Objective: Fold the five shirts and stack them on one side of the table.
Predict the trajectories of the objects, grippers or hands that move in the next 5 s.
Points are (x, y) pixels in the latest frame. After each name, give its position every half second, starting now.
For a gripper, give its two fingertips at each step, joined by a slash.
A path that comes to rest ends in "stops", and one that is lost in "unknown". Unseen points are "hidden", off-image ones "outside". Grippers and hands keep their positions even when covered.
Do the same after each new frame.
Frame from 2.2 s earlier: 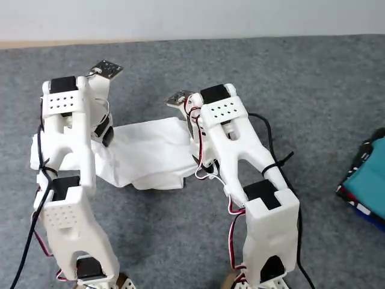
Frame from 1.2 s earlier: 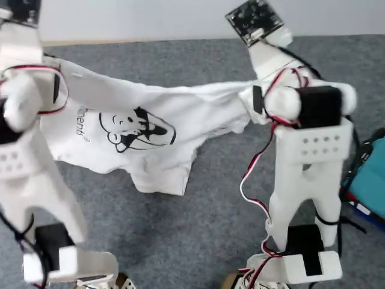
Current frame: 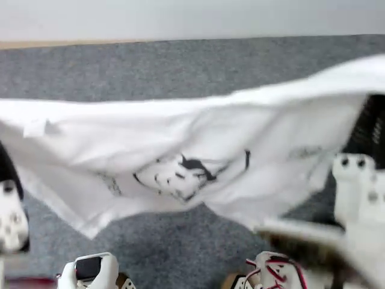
white printed T-shirt: (189, 151) (196, 190) (196, 165) (179, 159) (182, 154) (192, 129) (196, 126) (198, 140) (198, 153) (197, 161) (197, 168)
left gripper: outside outside (32, 141)/(26, 141) (45, 112)/(41, 112) (65, 92)/(60, 92) (83, 67)/(78, 67) (94, 69)/(90, 69) (107, 98)/(102, 98) (108, 110)/(103, 109) (106, 140)/(102, 138) (104, 169)/(100, 167)
right gripper: (379, 81)/(384, 79) outside (371, 66)/(377, 64) (314, 75)/(319, 72) (277, 64)/(282, 62) (274, 18)/(279, 16) (270, 14)/(275, 13) (266, 53)/(271, 51) (265, 89)/(270, 88) (271, 125)/(276, 124) (274, 170)/(278, 169)

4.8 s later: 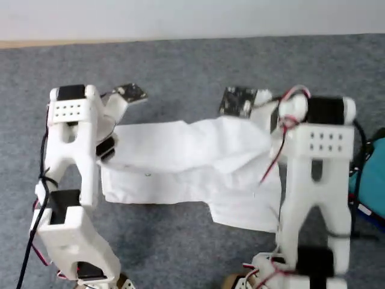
left gripper: (104, 163)/(100, 161) (103, 179)/(99, 176) (110, 170)/(106, 168) (117, 161)/(113, 159) (125, 152)/(120, 151) (117, 159)/(112, 158) (110, 151)/(105, 150) (104, 132)/(99, 131) (141, 132)/(137, 130) (197, 169)/(193, 166) (226, 212)/(223, 201)
right gripper: (274, 151)/(279, 149) (273, 199)/(277, 197) (267, 177)/(272, 175) (262, 155)/(266, 153) (256, 133)/(260, 131) (263, 132)/(267, 129) (272, 125)/(276, 123) (269, 118)/(273, 116) (283, 113)/(288, 111) (304, 102)/(311, 100) (312, 123)/(319, 122)

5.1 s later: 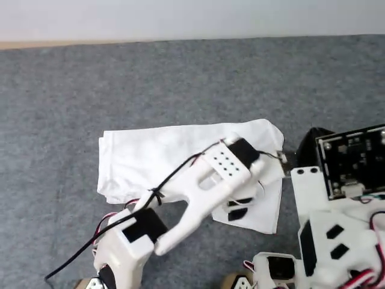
white printed T-shirt: (197, 169) (197, 169) (196, 168) (194, 165) (191, 161) (189, 161) stops
left gripper: (231, 220)/(227, 208) (238, 229)/(234, 211) (237, 227)/(235, 213) (239, 206)/(238, 201) (235, 182)/(233, 178) (224, 166)/(219, 159) (212, 149)/(205, 141) (200, 131)/(194, 127) (119, 122)/(109, 120) (107, 164)/(85, 158) (110, 168)/(95, 164)
right gripper: (313, 129)/(320, 129) (328, 140)/(335, 137) (329, 140)/(336, 138) (327, 142)/(334, 140) (327, 142)/(334, 140) (327, 142)/(334, 140) (327, 142)/(334, 140) (326, 141)/(333, 139) (320, 143)/(327, 140) stops

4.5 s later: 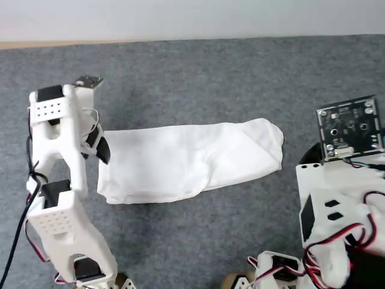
white printed T-shirt: (187, 160) (187, 160) (188, 160) (186, 160) (167, 153) (165, 151) (183, 151) (202, 151) (209, 151) (212, 152) (212, 152)
left gripper: (107, 164)/(85, 158) (110, 168)/(95, 164) (114, 173)/(104, 169) (114, 176)/(109, 172) (87, 154)/(82, 152) (87, 137)/(82, 135) (151, 136)/(147, 134) (215, 136)/(211, 133) (242, 146)/(238, 143) (241, 141)/(233, 134) (176, 113)/(168, 110)
right gripper: (319, 144)/(327, 141) (319, 144)/(327, 141) (319, 144)/(327, 141) (319, 144)/(327, 141) (319, 147)/(326, 144) (319, 147)/(326, 144) (319, 147)/(326, 144) (319, 147)/(326, 144) (319, 147)/(326, 144) (319, 147)/(326, 144) (308, 158)/(314, 156)

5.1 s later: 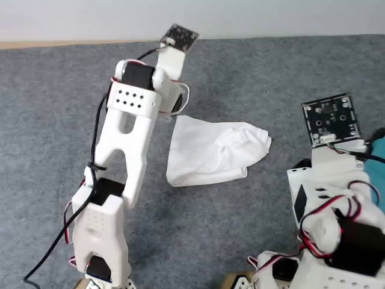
white printed T-shirt: (212, 152) (212, 152) (212, 152) (212, 152) (213, 152) (216, 155) stops
left gripper: (174, 117)/(166, 114) (206, 134)/(196, 128) (232, 148)/(221, 139) (232, 150)/(224, 141) (232, 152)/(228, 147) (237, 161)/(229, 153) (232, 161)/(222, 152) (195, 134)/(190, 132) (195, 135)/(191, 132) (177, 139)/(172, 137) (178, 136)/(174, 133)
right gripper: (306, 161)/(312, 159) (331, 171)/(337, 170) (352, 179)/(357, 179) stops

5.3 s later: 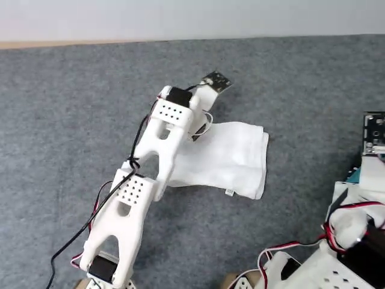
white printed T-shirt: (217, 156) (212, 155) (212, 155) (212, 155) (212, 155) (212, 155) (210, 156) (209, 157) (207, 158) (205, 159) (204, 159)
left gripper: (194, 141)/(189, 138) (164, 131)/(159, 128) (188, 123)/(183, 120) (168, 128)/(164, 125) (169, 119)/(164, 116) (182, 146)/(177, 144) (179, 157)/(174, 154) (177, 167)/(172, 165) (176, 173)/(170, 170) (178, 159)/(173, 156) (181, 144)/(176, 142)

